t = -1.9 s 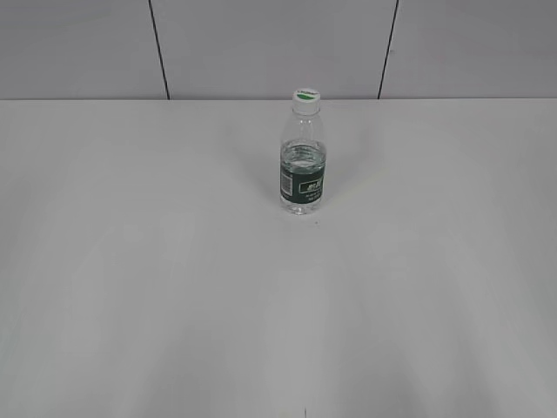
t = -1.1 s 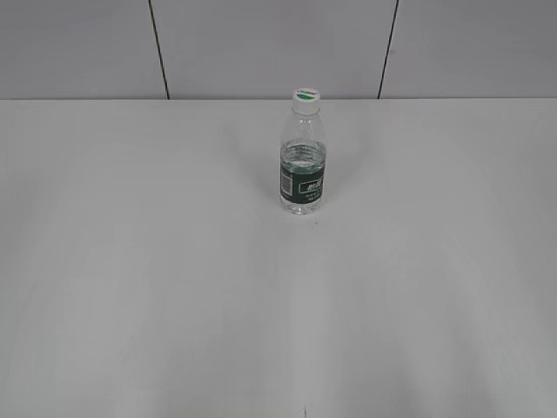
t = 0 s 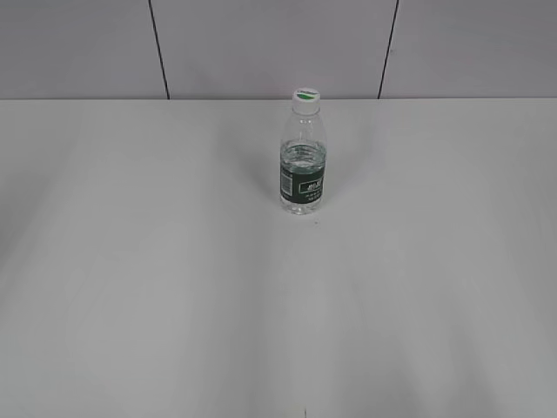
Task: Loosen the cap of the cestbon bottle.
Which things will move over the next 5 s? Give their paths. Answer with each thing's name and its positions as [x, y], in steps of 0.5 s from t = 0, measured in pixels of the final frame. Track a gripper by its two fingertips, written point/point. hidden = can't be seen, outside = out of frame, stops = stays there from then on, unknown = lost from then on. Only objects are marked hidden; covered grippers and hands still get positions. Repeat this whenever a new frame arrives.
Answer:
robot's left gripper: outside outside [38, 56]/[72, 61] [121, 116]/[145, 130] [161, 139]/[179, 159] [214, 149]/[230, 171] [226, 153]/[246, 170] [254, 178]/[272, 198] [268, 178]/[292, 200] [270, 177]/[294, 199] [288, 168]/[311, 190]

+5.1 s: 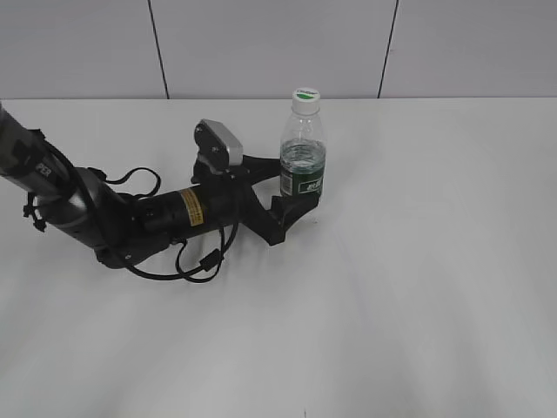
clear water bottle with green label: [303, 161] [303, 160] [304, 160] [304, 160] [304, 160] [302, 158] [298, 165] [289, 172] [282, 195] [283, 207] [284, 210]
white bottle cap with green logo: [306, 99] [307, 99] [307, 99] [307, 99] [307, 99] [305, 97] [303, 106] [295, 109] [290, 131] [289, 143] [288, 146]
robot's left gripper: [291, 171]/[314, 194] [293, 174]/[317, 195] [300, 159]/[324, 180] [303, 158]/[327, 179] [303, 158]/[327, 178] [307, 161]/[324, 176] [306, 162]/[321, 180] [299, 163]/[310, 184] [286, 212]/[296, 236] [293, 214]/[304, 236] [293, 213]/[304, 236]

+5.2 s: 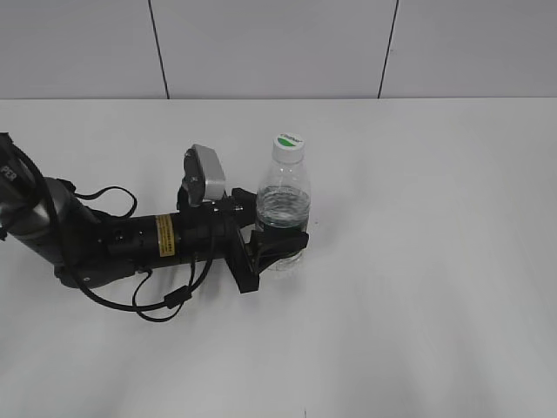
robot's right gripper: outside outside outside outside [555, 19]/outside [490, 88]/[545, 85] [375, 111]/[427, 99] [288, 138]/[338, 126] [270, 138]/[318, 129] [266, 150]/[313, 140] [270, 149]/[310, 140]

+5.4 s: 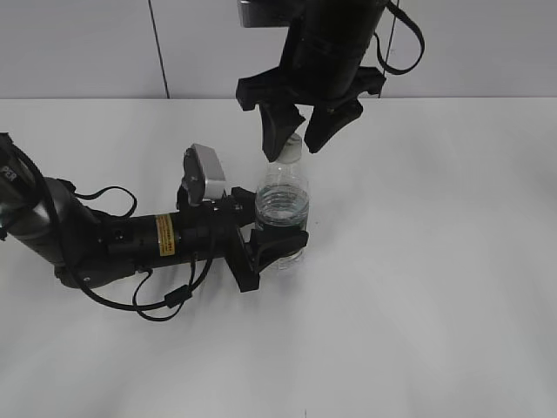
robot's right gripper: [272, 154]/[305, 146] [274, 148]/[300, 141] [276, 149]/[297, 140] [274, 155]/[282, 138] [283, 156]/[276, 135] [295, 154]/[279, 135] [300, 151]/[281, 133] [304, 161]/[282, 125] [283, 122]/[294, 86] [272, 106]/[316, 95] [258, 140]/[303, 133]

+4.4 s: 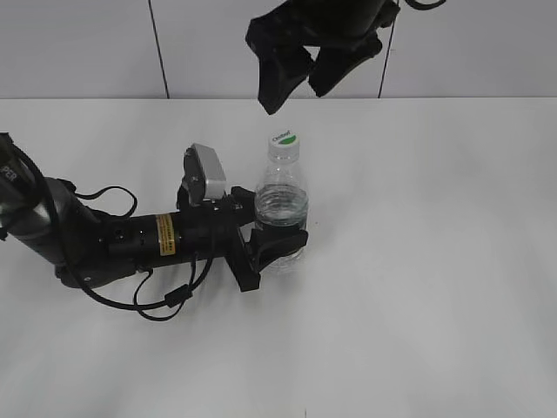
robot's right gripper: [272, 105]/[312, 90] [260, 132]/[305, 125] [259, 150]/[302, 143] [272, 149]/[295, 143] [276, 153]/[289, 139] [287, 155]/[281, 134] [293, 154]/[277, 134] [298, 151]/[279, 132] [304, 157]/[280, 126] [297, 160]/[287, 118] [275, 118]/[297, 82]

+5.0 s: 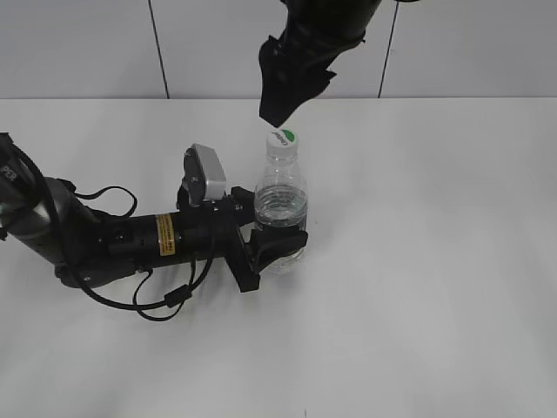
white bottle cap with green logo: [282, 142] [282, 142] [282, 142] [283, 143] [285, 143] [284, 143] [282, 144] [288, 134] [303, 109] hidden hidden
robot's right gripper: [275, 118]/[297, 82] [259, 101]/[311, 93] [255, 128]/[306, 122] [259, 148]/[306, 140] [272, 147]/[294, 141] [276, 151]/[290, 137] [281, 154]/[280, 134] [289, 150]/[281, 129] [308, 115]/[297, 92] [331, 19]/outside outside

